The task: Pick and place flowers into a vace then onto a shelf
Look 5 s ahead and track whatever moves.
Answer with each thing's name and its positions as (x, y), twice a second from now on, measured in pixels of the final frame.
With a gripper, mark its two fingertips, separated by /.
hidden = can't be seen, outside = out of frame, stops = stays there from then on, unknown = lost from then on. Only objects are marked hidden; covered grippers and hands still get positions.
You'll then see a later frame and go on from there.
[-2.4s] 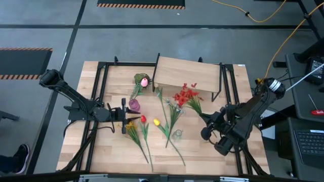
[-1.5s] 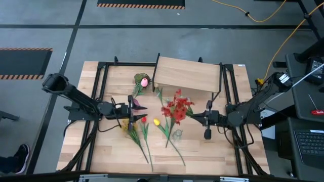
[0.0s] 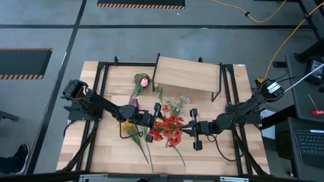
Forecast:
red flower bunch: (168, 127) (164, 122) (164, 120) (154, 115) (139, 108) (126, 97) (118, 88) (116, 85) (118, 87) (122, 92) (123, 95)
robot's left gripper: (173, 122)/(171, 130) (173, 121)/(172, 129) (173, 123)/(173, 123) (167, 119)/(167, 120) (145, 106)/(145, 106) (131, 98)/(131, 98) (123, 90)/(123, 91) (120, 87)/(120, 88) (122, 90)/(122, 90) (125, 95)/(126, 95) (126, 97)/(127, 98)
robot's right gripper: (178, 129)/(178, 129) (173, 122)/(173, 122) (173, 126)/(173, 124) (175, 128)/(175, 125) (176, 127)/(176, 125) (175, 123)/(175, 122) (173, 118)/(173, 117) (173, 117)/(173, 117) stops

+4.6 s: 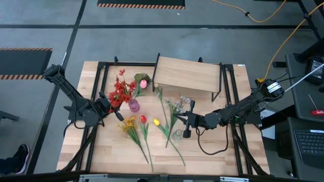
red flower bunch: (123, 93) (123, 96) (124, 100) stops
robot's left gripper: (125, 95)/(126, 96) (126, 97)/(127, 99) (125, 96)/(129, 101) (122, 98)/(126, 104) (121, 102)/(124, 109) (122, 112)/(123, 120) (120, 109)/(122, 116) (115, 112)/(116, 120) (115, 127)/(114, 134) (130, 132)/(130, 133) (142, 133)/(142, 133)
robot's right gripper: (173, 115)/(173, 115) (173, 115)/(173, 115) (173, 115)/(173, 115) (173, 115)/(173, 115) (173, 115)/(173, 115) (173, 115)/(173, 115) (173, 115)/(173, 115) (173, 115)/(173, 115) (172, 115)/(173, 115) (171, 110)/(171, 110) (171, 107)/(171, 107)

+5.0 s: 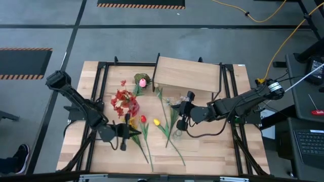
robot's left gripper: (142, 133)/(142, 133) (145, 131)/(145, 131) stops
robot's right gripper: (171, 107)/(171, 107) (173, 110)/(173, 110) (176, 107)/(176, 107) (174, 111)/(175, 110) (173, 117)/(177, 115) (172, 118)/(178, 116) (173, 119)/(178, 117) (172, 120)/(177, 119) stops

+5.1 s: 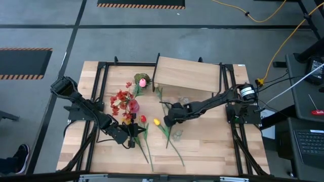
white flower bunch: (174, 116) (172, 115) (169, 111) (168, 107) (168, 102) (167, 97) (165, 92) (165, 112) (166, 132) (168, 136) (169, 135)
small clear glass vase: (177, 135) (177, 135) (185, 135) (185, 135) (185, 135) (187, 134) (189, 133) (189, 133) hidden hidden hidden
robot's left gripper: (146, 129)/(146, 130) (146, 129)/(146, 130) (146, 129)/(146, 130) (146, 132)/(146, 132) (143, 146)/(143, 146) (141, 148)/(141, 148) (141, 146)/(141, 146) (148, 146)/(148, 147) (157, 143)/(157, 144) (165, 133)/(166, 139) (170, 133)/(171, 140)
robot's right gripper: (170, 122)/(175, 120) (170, 121)/(173, 120) (171, 119)/(171, 119) (170, 115)/(170, 115) (173, 112)/(173, 112) (174, 105)/(174, 105) (171, 103)/(171, 103) (173, 117)/(173, 117) (167, 133)/(167, 133) (173, 137)/(173, 137) (172, 133)/(172, 133)

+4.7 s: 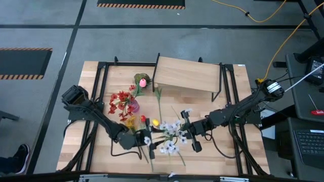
white flower bunch: (169, 137) (169, 133) (170, 133) (172, 132) (171, 132) (151, 138) (136, 138) (136, 134) (138, 137) (141, 144) (134, 136)
robot's left gripper: (168, 132)/(169, 139) (171, 132)/(172, 138) (172, 131)/(172, 137) (172, 131)/(172, 137) (171, 132)/(171, 133) (155, 136)/(156, 136) (137, 141)/(137, 141) (141, 133)/(141, 133) (140, 139)/(140, 139) (145, 145)/(145, 145) (138, 136)/(138, 136)

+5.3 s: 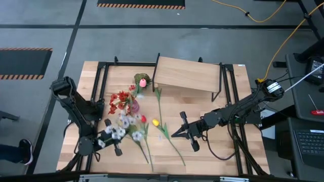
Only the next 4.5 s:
red flower bunch: (124, 103) (124, 103) (120, 100) (118, 98) stops
white flower bunch: (124, 127) (136, 120) (131, 105) (130, 98) (130, 94) (134, 95) (136, 96) (134, 93) (137, 96) (138, 99)
pink tulip: (138, 89) (138, 89) (138, 89) (139, 89) (139, 90) (139, 91) (139, 91) (140, 93) (142, 98) (141, 101)
robot's left gripper: (130, 129)/(130, 130) (136, 118)/(136, 118) (132, 107)/(132, 107) (131, 100)/(132, 100) (131, 98)/(131, 98) (132, 98)/(132, 98) (134, 98)/(134, 98) (133, 99)/(133, 99) (135, 102)/(135, 102) (134, 101)/(136, 104)
robot's right gripper: (172, 137)/(171, 137) (170, 134)/(170, 134) (170, 134)/(170, 134) (170, 133)/(170, 133) (169, 129)/(169, 129) stops

